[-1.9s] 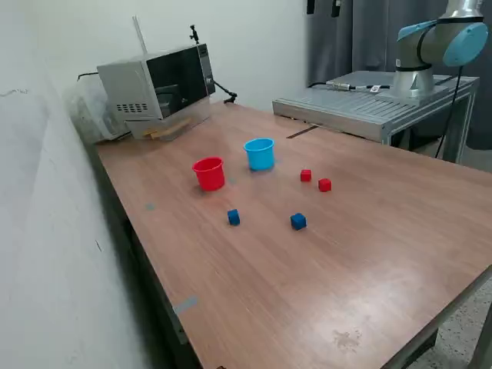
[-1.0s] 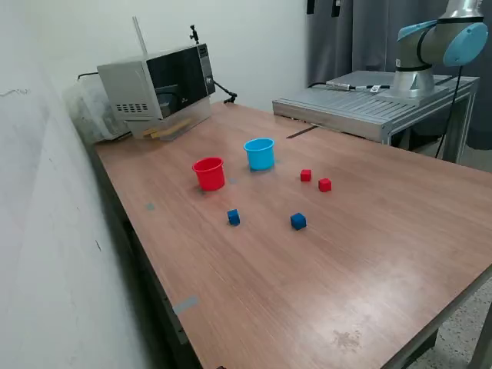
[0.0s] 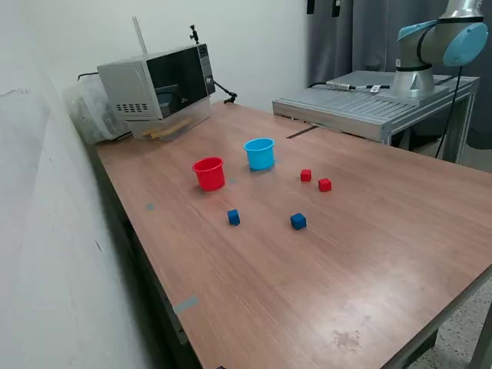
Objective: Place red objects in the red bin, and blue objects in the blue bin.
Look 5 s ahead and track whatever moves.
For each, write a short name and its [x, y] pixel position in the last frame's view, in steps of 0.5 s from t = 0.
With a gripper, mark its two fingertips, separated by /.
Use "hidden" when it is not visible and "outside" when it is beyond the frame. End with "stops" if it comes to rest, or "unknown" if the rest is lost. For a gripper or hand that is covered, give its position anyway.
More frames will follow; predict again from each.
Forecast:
gripper: [311, 14]/[334, 17] [311, 14]/[334, 17] [310, 14]/[333, 17] [318, 13]/[343, 15] [356, 18]/[392, 16] [374, 64]/[413, 62] [353, 106]/[393, 106] [330, 137]/[369, 135] [331, 152]/[364, 144] [331, 169]/[363, 159] [324, 180]/[356, 170]

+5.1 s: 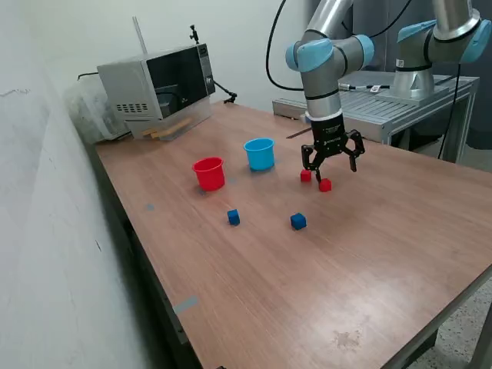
red cube: [324, 185] [324, 185] [323, 185] [303, 174] [262, 145] [223, 134] [202, 141] [200, 143] hidden hidden hidden
gripper: [321, 181]/[354, 171] [308, 184]/[340, 175] [322, 184]/[322, 184] [318, 180]/[318, 180] [270, 144]/[270, 144] [222, 132]/[222, 132] [201, 141]/[201, 141] [205, 144]/[205, 144] [203, 140]/[212, 146] [211, 128]/[227, 137] [250, 118]/[272, 124]

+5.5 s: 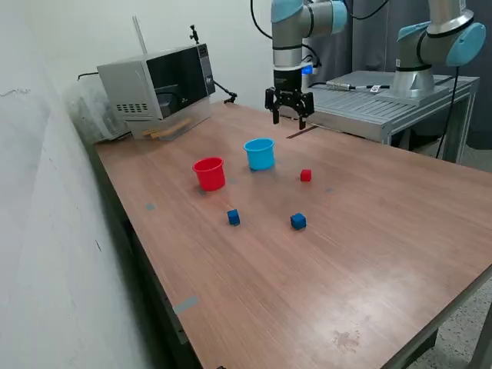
red cube: [306, 175] [306, 175] [306, 175] [306, 175] [306, 175] [306, 175] [305, 175] [304, 175] [302, 175] [295, 172] [256, 148]
gripper: [280, 124]/[304, 129] [322, 142]/[354, 142] [337, 164]/[369, 160] [324, 168]/[356, 164] [299, 164]/[330, 162] [297, 168]/[328, 166] [294, 173]/[324, 171] [290, 175]/[320, 173] [304, 178]/[304, 178] [297, 174]/[297, 174] [257, 151]/[257, 151]

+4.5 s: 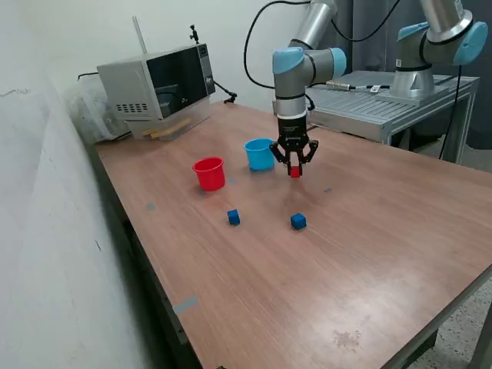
red cube: [295, 172] [256, 148] [217, 124] [212, 142] [211, 155] hidden hidden hidden hidden hidden hidden
gripper: [297, 174]/[297, 174] [257, 151]/[257, 151] [217, 126]/[217, 126] [210, 142]/[210, 142] [212, 157]/[212, 157] [204, 149]/[217, 162] [217, 153]/[241, 162] [251, 163]/[285, 168] [276, 166]/[306, 178] [278, 171]/[300, 188] [248, 176]/[263, 193]

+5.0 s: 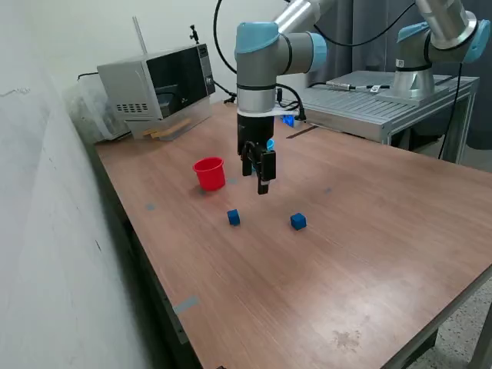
blue cube: [234, 218] [234, 218] [234, 218] [234, 218] [234, 218] [232, 214] [227, 194] [228, 152] [230, 125] [235, 115] [255, 116]
gripper: [248, 176]/[263, 193] [242, 190]/[254, 208] [238, 202]/[249, 221] [232, 203]/[242, 222] [233, 215]/[236, 222] [232, 222]/[232, 222] [225, 200]/[225, 200] [230, 149]/[230, 149] [233, 119]/[233, 119] [238, 119]/[238, 119] [258, 120]/[258, 120]

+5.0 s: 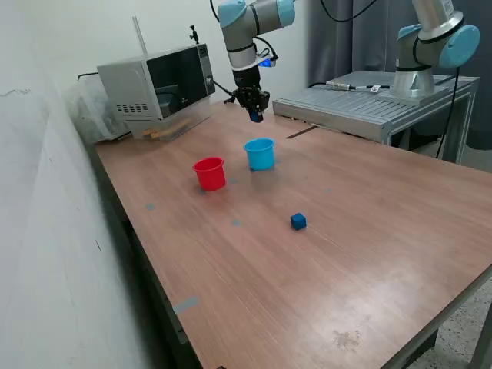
blue cube: [255, 116] [264, 117] [263, 123] [267, 133] hidden hidden hidden hidden hidden hidden hidden
gripper: [258, 120]/[258, 120] [266, 120]/[266, 120] [264, 125]/[264, 125] [265, 128]/[265, 128] [255, 123]/[278, 125] [295, 126]/[328, 125] [368, 133]/[408, 127] [393, 164]/[440, 156] [369, 189]/[417, 193] [332, 192]/[360, 208] [305, 202]/[325, 222]

